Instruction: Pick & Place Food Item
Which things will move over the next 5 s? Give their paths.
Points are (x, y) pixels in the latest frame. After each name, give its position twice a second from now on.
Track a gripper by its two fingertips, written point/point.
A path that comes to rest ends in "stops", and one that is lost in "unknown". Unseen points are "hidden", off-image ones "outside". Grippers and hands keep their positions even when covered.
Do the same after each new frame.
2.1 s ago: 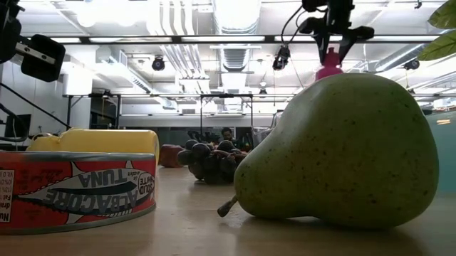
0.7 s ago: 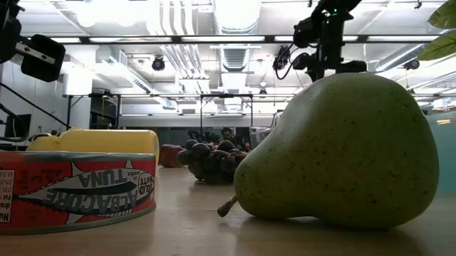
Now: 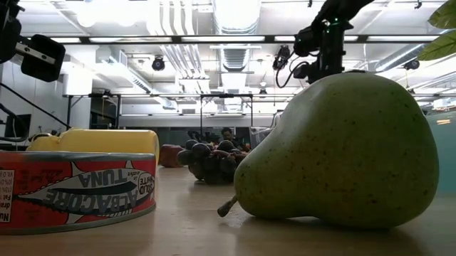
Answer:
robot's right gripper: (318, 106)/(332, 107) (319, 108)/(333, 109) (315, 108)/(334, 110) (316, 106)/(337, 108) (316, 83)/(339, 90) (303, 61)/(326, 72) (275, 13)/(289, 35) outside/(220, 17) (137, 17)/(149, 35) (116, 90)/(130, 97) (106, 124)/(123, 128)

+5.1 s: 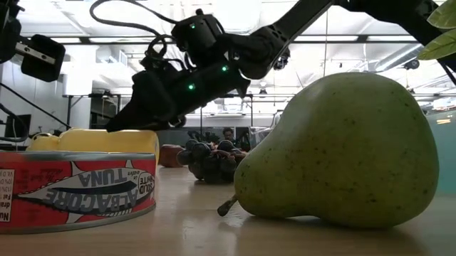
yellow bottle: (97, 154) (111, 153) (125, 152) (150, 147) (177, 141) (192, 144) (206, 152) (207, 152) (207, 152) (202, 152) (199, 152)
bunch of dark grapes: (216, 162) (216, 162) (216, 162) (232, 159) (252, 156) (257, 155) (250, 158) (256, 157) (254, 158) (250, 159) (247, 160)
robot's right gripper: (108, 127)/(124, 131) (117, 142)/(133, 145) (137, 145)/(153, 151) (183, 140)/(196, 149) (193, 121)/(205, 134) (203, 126)/(215, 137) (219, 148)/(233, 150) (220, 147)/(232, 150) (219, 144)/(233, 147) (211, 134)/(226, 141) (171, 80)/(187, 97)

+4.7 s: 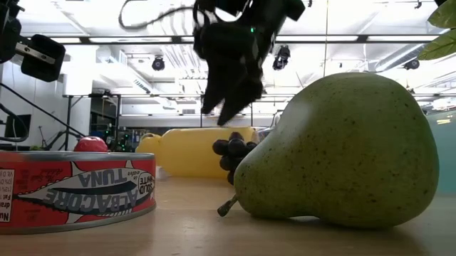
robot's right gripper: (203, 112)/(218, 124) (163, 76)/(181, 93) (144, 92)/(163, 102) (128, 127)/(150, 128) (131, 139)/(152, 138) (135, 144)/(156, 142) (141, 155)/(160, 150) (141, 160)/(161, 155) (140, 154)/(160, 150) (139, 149)/(159, 146) (140, 149)/(159, 146)

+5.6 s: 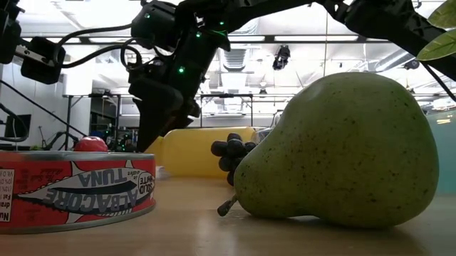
yellow bottle: (199, 152) (202, 148) (204, 144) (220, 145) (235, 147) (248, 148) stops
robot's right gripper: (140, 149)/(159, 146) (145, 148)/(156, 146) (147, 147)/(154, 146) (175, 158)/(177, 158) (180, 154)/(181, 153) (164, 132)/(165, 132) (154, 89)/(155, 89) (182, 63)/(184, 64) (196, 83)/(204, 88) (198, 106)/(210, 112) (201, 120)/(213, 125)

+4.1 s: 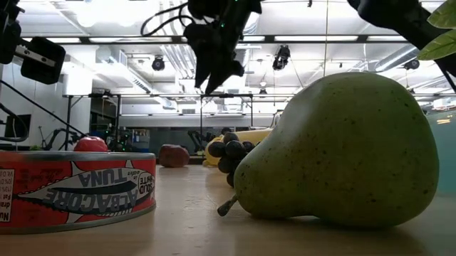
yellow bottle: (247, 149) (247, 149) (247, 149) (247, 149) (247, 149) (247, 149) (247, 149) (247, 149) (247, 149) (247, 147) (232, 126)
robot's right gripper: (196, 87)/(205, 94) (199, 110)/(210, 116) (201, 121)/(213, 126) (205, 138)/(216, 143) (213, 141)/(225, 144) (212, 154)/(224, 157) (212, 155)/(224, 157) (214, 155)/(224, 157) (214, 155)/(224, 157) (214, 155)/(223, 157) (191, 123)/(200, 127)

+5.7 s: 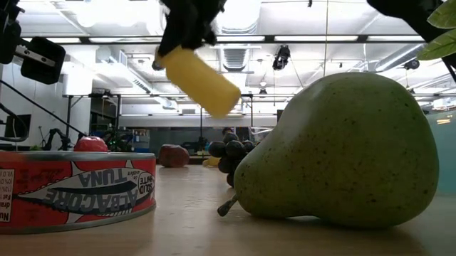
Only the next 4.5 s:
yellow bottle: (199, 79) (192, 52) (206, 62) (217, 90) (217, 115) (223, 82) (281, 60) (330, 62) (359, 82) (370, 99)
robot's right gripper: (161, 53)/(170, 57) (155, 8)/(163, 16) (196, 20)/(203, 27) (213, 51)/(220, 57) (209, 69)/(217, 75) (222, 38)/(232, 44) (271, 10)/(284, 11) (327, 33)/(342, 32) (346, 56)/(362, 55) (360, 69)/(378, 68)

